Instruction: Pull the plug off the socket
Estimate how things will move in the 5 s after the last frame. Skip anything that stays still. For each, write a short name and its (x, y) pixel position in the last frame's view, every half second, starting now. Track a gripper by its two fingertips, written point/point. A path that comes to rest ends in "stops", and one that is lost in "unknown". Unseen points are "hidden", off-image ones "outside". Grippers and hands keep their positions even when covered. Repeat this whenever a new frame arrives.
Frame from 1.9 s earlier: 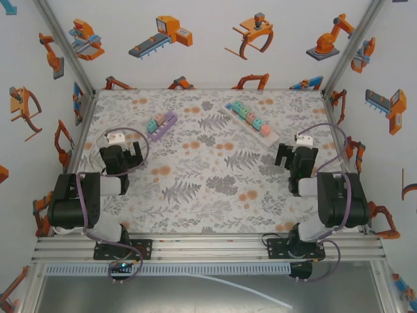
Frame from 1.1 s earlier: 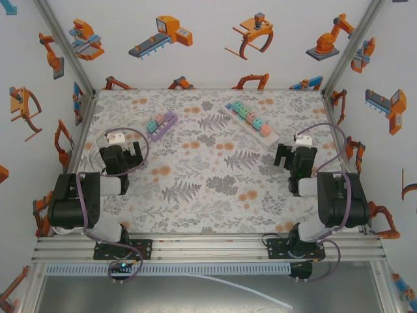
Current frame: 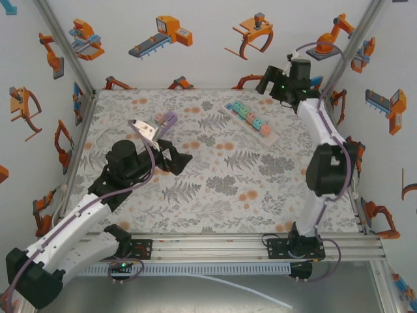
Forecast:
white power strip: (250, 123) (249, 123) (247, 125) (234, 141) (219, 163) (213, 170) (209, 174) (206, 177) stops
salmon pink plug: (265, 130) (265, 130) (262, 131) (254, 145) (241, 163) (236, 168) (233, 171) (229, 174) stops
teal plug: (258, 123) (257, 123) (255, 125) (244, 140) (230, 161) (225, 168) (222, 171) (218, 174) stops
brownish pink plug: (251, 117) (250, 118) (247, 120) (235, 137) (219, 160) (214, 167) (210, 170) (207, 173) stops
green plug: (244, 112) (242, 113) (239, 115) (225, 133) (209, 158) (203, 166) (199, 170) (196, 173) stops
teal plug: (237, 106) (235, 107) (232, 110) (217, 129) (198, 156) (192, 165) (189, 169) (185, 173) stops
robot's left gripper: (171, 135)/(190, 147) (187, 157)/(199, 179) (182, 153)/(197, 173) (172, 150)/(192, 167) (166, 149)/(188, 162) (161, 149)/(184, 159) (156, 149)/(178, 154) (148, 155)/(169, 152) (156, 162)/(170, 160) (164, 165)/(174, 164) (167, 166)/(176, 165)
robot's right gripper: (263, 78)/(280, 85) (246, 97)/(260, 104) (235, 103)/(249, 108) (219, 122)/(232, 124) (201, 149)/(214, 148) (186, 163)/(197, 161) (208, 141)/(223, 129) (222, 170)/(227, 150) (222, 175)/(223, 163) (221, 175)/(221, 168) (220, 175)/(221, 168)

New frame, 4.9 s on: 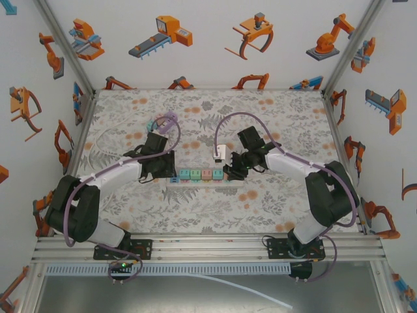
salmon pink plug: (229, 174) (229, 174) (228, 173) (228, 173) (230, 171) (234, 164) (238, 157) (242, 170) (242, 188) (243, 194) (244, 194)
robot's left gripper: (168, 166)/(176, 165) (168, 167)/(176, 167) (167, 167)/(175, 167) (169, 165)/(177, 166) (171, 165)/(178, 165) (171, 164)/(179, 165) (169, 159)/(182, 161) (193, 167)/(201, 179) (201, 172)/(208, 194) stops
robot's right gripper: (220, 175)/(221, 168) (221, 174)/(221, 167) (220, 173)/(221, 167) (220, 173)/(221, 166) (221, 172)/(222, 166) (221, 167)/(222, 160) (228, 147)/(234, 143) (245, 157)/(251, 158) (244, 180)/(249, 182) (243, 182)/(249, 185) (248, 183)/(256, 188)

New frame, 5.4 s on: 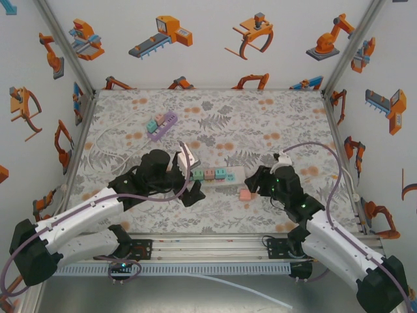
teal plug: (220, 173) (220, 173) (220, 173) (220, 173) (220, 173) (220, 173) (220, 172) (222, 170) (225, 166) (227, 168) (224, 188)
robot's left gripper: (197, 168)/(209, 188) (175, 158)/(195, 169) (151, 163)/(173, 161) (156, 172)/(172, 170) (162, 172)/(175, 170) (164, 171)/(176, 170) (163, 170)/(176, 169) (162, 170)/(175, 168) (164, 157)/(180, 158) (190, 165)/(200, 183) (195, 174)/(201, 197)
robot's right gripper: (251, 171)/(260, 172) (230, 170)/(236, 158) (219, 177)/(218, 163) (214, 175)/(213, 165) (214, 176)/(213, 169) (213, 175)/(212, 168) (213, 173)/(213, 166) (213, 165)/(213, 157) (220, 147)/(224, 142) (231, 161)/(236, 161) (228, 178)/(234, 179)

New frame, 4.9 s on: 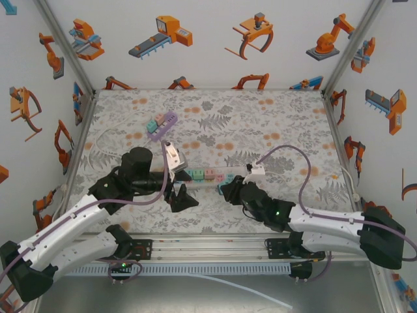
teal plug: (223, 188) (226, 190) (228, 192) (229, 194) stops
robot's left gripper: (194, 172)/(201, 195) (196, 176)/(202, 199) (196, 176)/(203, 199) (194, 173)/(203, 195) (186, 164)/(200, 184) (158, 156)/(180, 163) (145, 161)/(167, 160) (152, 165)/(172, 163) (158, 171)/(174, 169) (162, 171)/(176, 170) (164, 168)/(177, 168)
robot's right gripper: (227, 177)/(233, 178) (228, 181)/(234, 183) (231, 183)/(236, 185) (236, 182)/(243, 185) (240, 176)/(249, 177) (226, 160)/(236, 151) (205, 167)/(206, 154) (202, 176)/(202, 166) stops

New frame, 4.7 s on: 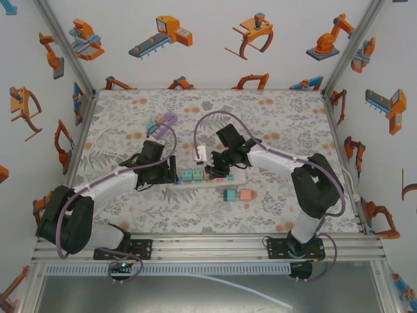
brownish pink plug: (209, 174) (210, 172) (209, 168) (213, 158) (233, 151) (252, 175) (257, 191) (256, 195) stops
robot's left gripper: (162, 170)/(176, 170) (164, 168)/(177, 168) (163, 167)/(177, 167) (163, 163)/(178, 165) (179, 161)/(192, 172) (188, 165)/(198, 184) (190, 164)/(200, 183) (190, 164)/(201, 182) (188, 163)/(201, 180) (176, 157)/(193, 171) (159, 158)/(180, 163)
robot's right gripper: (202, 175)/(201, 168) (203, 172)/(203, 166) (204, 167)/(204, 160) (205, 153)/(208, 147) (234, 136)/(239, 135) (265, 161)/(269, 165) (266, 182)/(269, 187) (263, 184)/(267, 189) (267, 184)/(274, 193) (269, 156)/(278, 161) (226, 157)/(235, 148)

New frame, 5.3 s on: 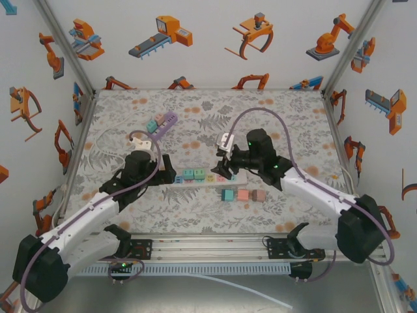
green plug: (199, 174) (199, 174) (199, 174) (199, 174) (199, 174) (199, 173) (198, 168) (201, 163) (216, 154) (253, 162) (271, 183)
robot's left gripper: (151, 163)/(173, 162) (153, 172)/(174, 169) (155, 174)/(177, 172) (157, 173)/(178, 171) (158, 172)/(178, 168) (158, 170)/(178, 166) (158, 170)/(178, 166) (155, 170)/(176, 167) (163, 160)/(184, 162) (180, 162)/(195, 173) (192, 166)/(201, 182)
robot's right gripper: (208, 164)/(212, 150) (195, 175)/(196, 162) (192, 176)/(193, 166) (191, 173)/(192, 167) (191, 173)/(192, 166) (191, 171)/(192, 165) (192, 167)/(192, 160) (193, 159)/(195, 152) (217, 138)/(223, 137) (265, 151)/(269, 154) (288, 175)/(292, 180)

